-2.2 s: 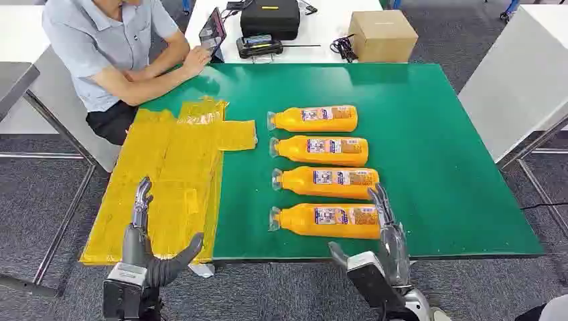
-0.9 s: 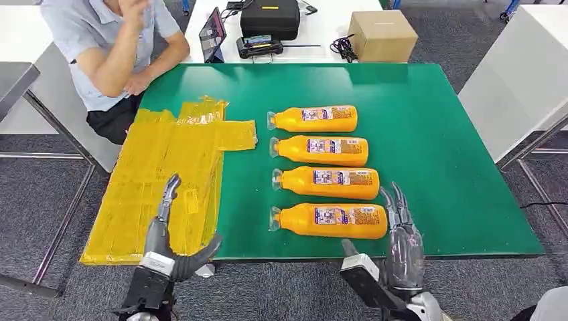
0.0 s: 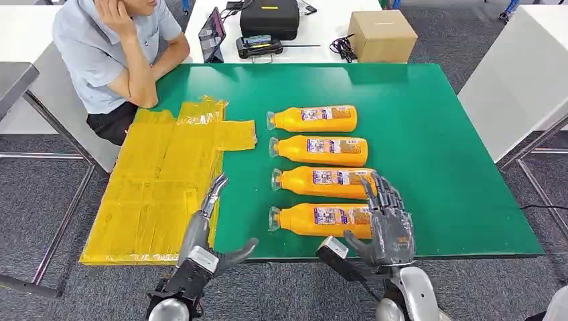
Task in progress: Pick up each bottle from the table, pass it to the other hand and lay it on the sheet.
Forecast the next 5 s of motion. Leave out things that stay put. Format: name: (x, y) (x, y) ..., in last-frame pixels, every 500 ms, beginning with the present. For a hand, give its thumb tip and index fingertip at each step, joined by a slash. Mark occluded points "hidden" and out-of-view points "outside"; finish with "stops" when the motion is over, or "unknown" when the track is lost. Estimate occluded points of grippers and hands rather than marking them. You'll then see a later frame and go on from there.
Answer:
orange detergent bottle: (330, 220) (330, 220) (330, 220) (330, 220) (330, 220) (331, 220) (333, 218) (341, 219) (317, 217) (288, 207) (273, 201)
left robot hand: (257, 240)/(225, 176) (259, 239)/(229, 173) (261, 240)/(231, 174) (260, 240)/(231, 175) (262, 241)/(233, 175) (262, 241)/(233, 175) (264, 242)/(234, 174) (260, 236)/(227, 171) (263, 238)/(235, 182) (269, 243)/(246, 198) (268, 241)/(245, 199)
right robot hand: (346, 232)/(363, 179) (339, 241)/(346, 191) (340, 245)/(341, 197) (343, 244)/(345, 197) (343, 244)/(347, 198) (344, 243)/(348, 198) (346, 240)/(351, 202) (353, 242)/(361, 207) (333, 244)/(339, 204) (308, 238)/(311, 192) (292, 231)/(297, 186)
seated person's hand, image left: (110, 4)/(115, 0) (189, 36)/(198, 42) (211, 68)/(219, 74) stops
seated person's hand, image right: outside (128, 76)/(123, 80) (133, 79)/(130, 86) stops

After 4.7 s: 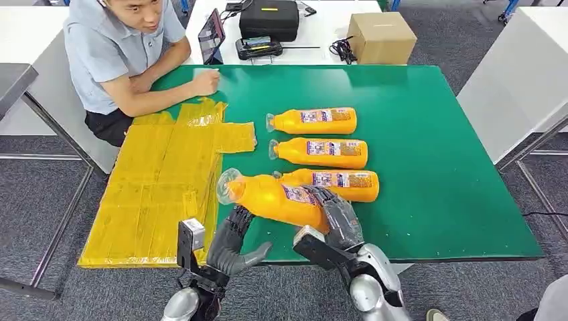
orange detergent bottle: (280, 202) (268, 200) (240, 210) (237, 210) (235, 209) (242, 204) (231, 198) (210, 200) (187, 204) (173, 203) (173, 199)
left robot hand: (270, 244)/(247, 202) (266, 239)/(243, 197) (257, 224)/(232, 178) (256, 223)/(232, 182) (254, 222)/(233, 186) (261, 223)/(227, 188) (243, 220)/(231, 178) (227, 219)/(219, 177) (214, 220)/(203, 180) (206, 219)/(193, 179) (207, 219)/(195, 177)
right robot hand: (300, 233)/(304, 186) (288, 230)/(292, 186) (264, 239)/(266, 195) (262, 239)/(264, 192) (259, 239)/(263, 190) (260, 242)/(267, 194) (271, 244)/(289, 191) (272, 241)/(293, 188) (270, 237)/(291, 185) stops

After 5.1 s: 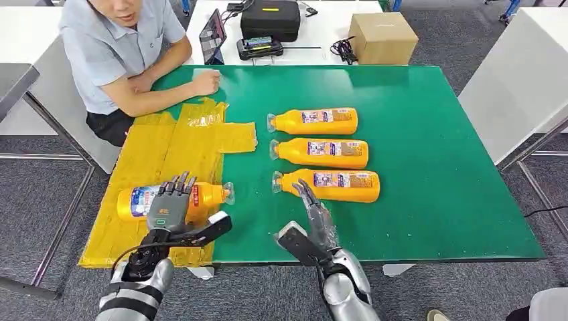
orange detergent bottle: (173, 199) (173, 199) (173, 199) (173, 199) (173, 199) (174, 156) (175, 113) (182, 107) stops
orange detergent bottle: (328, 184) (328, 184) (328, 184) (335, 197) (335, 193) (335, 193) (335, 193) (341, 190) (345, 189) (309, 192) (263, 195)
left robot hand: (208, 220)/(195, 177) (217, 215)/(190, 162) (220, 215)/(180, 158) (223, 216)/(183, 156) (231, 217)/(191, 154) (233, 219)/(196, 156) (236, 220)/(201, 158) (238, 221)/(204, 159) (234, 215)/(193, 154) (236, 213)/(198, 160) (239, 214)/(206, 170)
right robot hand: (275, 236)/(295, 183) (309, 223)/(319, 172) (336, 217)/(338, 168) (335, 216)/(343, 167) (327, 213)/(329, 168) (332, 211)/(335, 168) (338, 210)/(341, 168) (348, 207)/(352, 173) (358, 212)/(361, 177) (326, 218)/(328, 181) (284, 224)/(284, 184)
seated person's hand, image left: (212, 71)/(220, 76) (229, 79)/(238, 86) (291, 171)/(295, 193) (300, 187)/(304, 208) (225, 165)/(228, 191) (208, 136)/(204, 157) (191, 107)/(180, 122) (172, 30)/(176, 43) (151, 33)/(157, 37) (146, 39)/(152, 40) (145, 40)/(151, 41)
seated person's hand, image right: (131, 81)/(129, 89) (107, 100)/(101, 110) (94, 105)/(86, 114) (95, 108)/(87, 119) (92, 110)/(87, 120) (94, 112)/(88, 120) (96, 114)/(90, 121) (103, 102)/(99, 112) (98, 101)/(96, 109) (101, 101)/(100, 110) (108, 100)/(105, 112)

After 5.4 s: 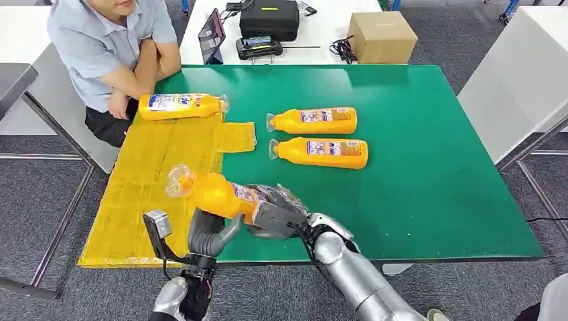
orange detergent bottle: (226, 198) (217, 198) (216, 200) (214, 191) (144, 162) (157, 184) (172, 199) stops
left robot hand: (242, 215)/(213, 177) (235, 206)/(211, 169) (236, 205)/(211, 170) (236, 198)/(200, 170) (179, 177)/(159, 126) (188, 197)/(188, 157) (202, 216)/(202, 173) (207, 212)/(206, 170) (215, 218)/(218, 174) (233, 227)/(242, 179) (245, 224)/(220, 164)
right robot hand: (249, 230)/(248, 186) (238, 234)/(241, 191) (232, 239)/(236, 187) (238, 225)/(243, 180) (257, 205)/(254, 174) (264, 206)/(257, 176) (267, 208)/(257, 178) (269, 209)/(260, 179) (274, 210)/(265, 181) (287, 211)/(284, 179) (314, 204)/(334, 158)
seated person's hand, image left: (145, 41)/(151, 41) (148, 35)/(157, 37) (149, 39)/(158, 40) (148, 44)/(155, 44) (146, 43)/(154, 43) (146, 43)/(154, 43) (147, 43)/(154, 43) (149, 45)/(156, 45) (149, 45)/(156, 45) (170, 58)/(174, 60) (280, 132)/(274, 145)
bystander's hand: outside outside outside outside outside (543, 145)/(520, 155) (519, 166)/(492, 173) (525, 170)/(500, 177) outside outside outside

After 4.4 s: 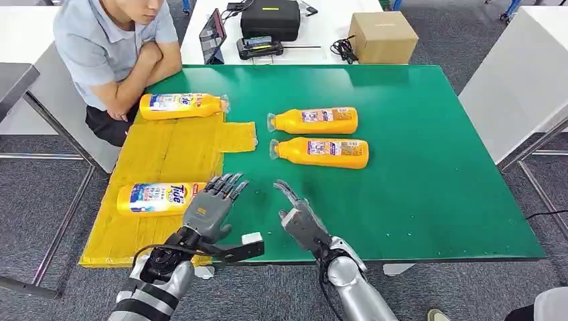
orange detergent bottle: (174, 198) (174, 198) (173, 198) (172, 199) (171, 200) (172, 177) (172, 155) (172, 132) stops
orange detergent bottle: (320, 152) (324, 154) (328, 164) (332, 181) (335, 198) (335, 198) (335, 198) (335, 198) (335, 193) (337, 189) (325, 187)
left robot hand: (231, 227)/(247, 182) (243, 224)/(225, 167) (244, 223)/(210, 161) (239, 223)/(200, 161) (233, 223)/(191, 160) (236, 224)/(194, 160) (238, 224)/(197, 160) (240, 224)/(201, 160) (245, 222)/(206, 157) (248, 221)/(210, 156) (249, 222)/(216, 162)
right robot hand: (281, 213)/(274, 184) (309, 205)/(324, 163) (324, 209)/(343, 161) (331, 220)/(341, 172) (338, 231)/(340, 183) (341, 227)/(347, 179) (345, 223)/(355, 176) (348, 219)/(362, 173) (347, 216)/(359, 175) (349, 213)/(359, 175) (339, 214)/(347, 176)
seated person's hand, image left: (147, 43)/(154, 43) (258, 118)/(254, 128) (271, 155)/(263, 171) (219, 167)/(211, 186) (167, 179)/(160, 200) (157, 125)/(156, 143) (146, 71)/(153, 86) (136, 17)/(149, 29) (147, 12)/(163, 22) (131, 13)/(151, 18) (118, 14)/(141, 16)

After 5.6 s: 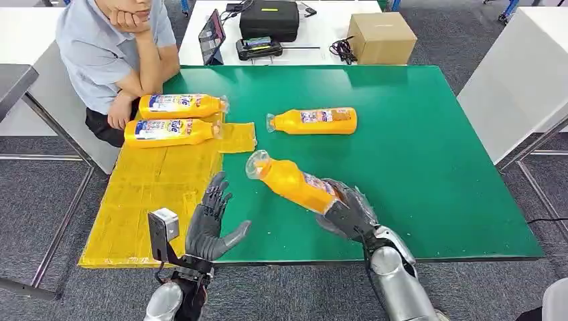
orange detergent bottle: (300, 186) (260, 196) (238, 198) (233, 196) (235, 192) (230, 185) (198, 175) (165, 186) (167, 188) (170, 187) (171, 182)
left robot hand: (248, 223)/(224, 174) (253, 217)/(226, 182) (254, 213)/(228, 168) (250, 208)/(224, 171) (254, 207)/(218, 175) (247, 204)/(210, 171) (213, 198)/(201, 155) (193, 203)/(179, 165) (193, 206)/(185, 166) (195, 208)/(191, 167) (197, 206)/(194, 168)
right robot hand: (319, 219)/(323, 180) (288, 226)/(286, 183) (268, 226)/(266, 184) (261, 228)/(262, 186) (256, 233)/(263, 187) (263, 232)/(273, 188) (274, 227)/(283, 189) (277, 212)/(280, 183) stops
bystander's hand: outside outside outside outside outside outside outside (507, 187)/(476, 201) (516, 174)/(487, 188) (535, 164)/(512, 176) (564, 160)/(548, 167)

